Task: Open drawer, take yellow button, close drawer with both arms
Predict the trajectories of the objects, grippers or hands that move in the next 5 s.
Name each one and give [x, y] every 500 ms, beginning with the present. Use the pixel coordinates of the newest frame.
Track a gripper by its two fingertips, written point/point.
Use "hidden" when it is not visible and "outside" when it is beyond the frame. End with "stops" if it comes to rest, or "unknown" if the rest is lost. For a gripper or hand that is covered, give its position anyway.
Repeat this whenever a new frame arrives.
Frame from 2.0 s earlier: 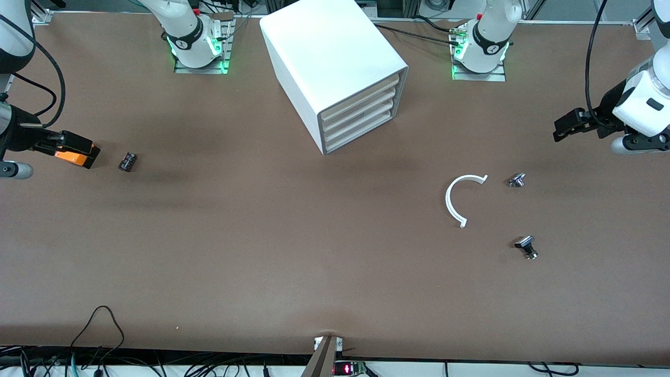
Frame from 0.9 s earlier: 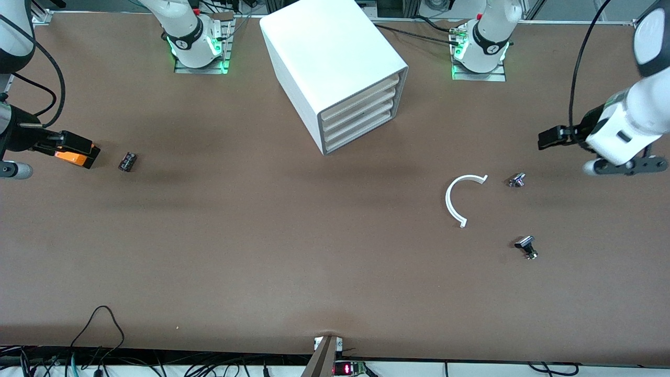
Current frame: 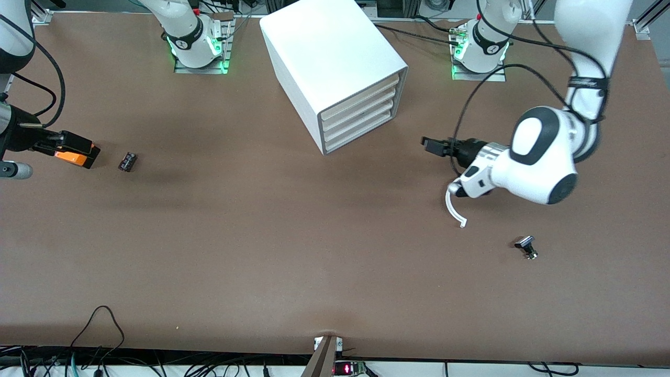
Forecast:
white drawer: [342, 60] [342, 60] [342, 60] [370, 104] [380, 120] [384, 128] stops
yellow push button with dark body: hidden hidden hidden [381, 128] [384, 135] [388, 144] stops
robot's left gripper: [422, 140]/[446, 141] [368, 108]/[388, 107] [357, 90]/[374, 90] [393, 132]/[403, 131] [410, 167]/[429, 165] [507, 200]/[531, 197] [565, 156]/[607, 155] stops
robot's right gripper: [55, 152]/[93, 154] [51, 152]/[89, 155] [46, 153]/[86, 156] [45, 154]/[85, 157] [84, 168]/[123, 167] [167, 166]/[204, 156] [230, 148]/[263, 124] [324, 139]/[341, 107] [368, 155]/[369, 124] [381, 154]/[379, 126] [381, 157]/[378, 129]

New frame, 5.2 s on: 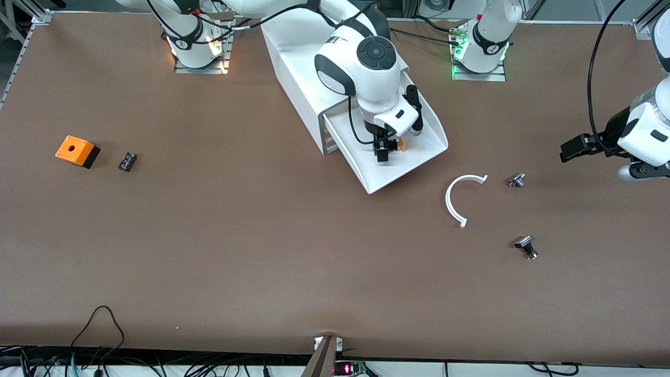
white drawer: [385, 130] [385, 130] [385, 130] [385, 130] [385, 130] [385, 130] [385, 129] [382, 125] [364, 94] [344, 62] [342, 60]
yellow push button with dark body: [388, 146] [389, 144] [390, 142] [378, 143] [315, 159] [262, 186] [222, 198] [185, 193] [169, 187] [156, 182] [156, 181]
robot's left gripper: [563, 159]/[604, 154] [561, 156]/[601, 151] [558, 151]/[599, 147] [552, 149]/[592, 145] [531, 148]/[569, 146] [477, 171]/[510, 159] [441, 189]/[469, 175] [411, 170]/[436, 155] [367, 115]/[395, 107] [367, 109]/[396, 108] [441, 164]/[472, 163]
robot's right gripper: [381, 159]/[379, 132] [383, 155]/[381, 140] [384, 153]/[382, 141] [374, 149]/[375, 136] [302, 166]/[308, 152] [251, 189]/[260, 176] [211, 198]/[224, 189] [175, 189]/[188, 185] [158, 177]/[171, 176] [147, 175]/[159, 174] [142, 178]/[162, 175]

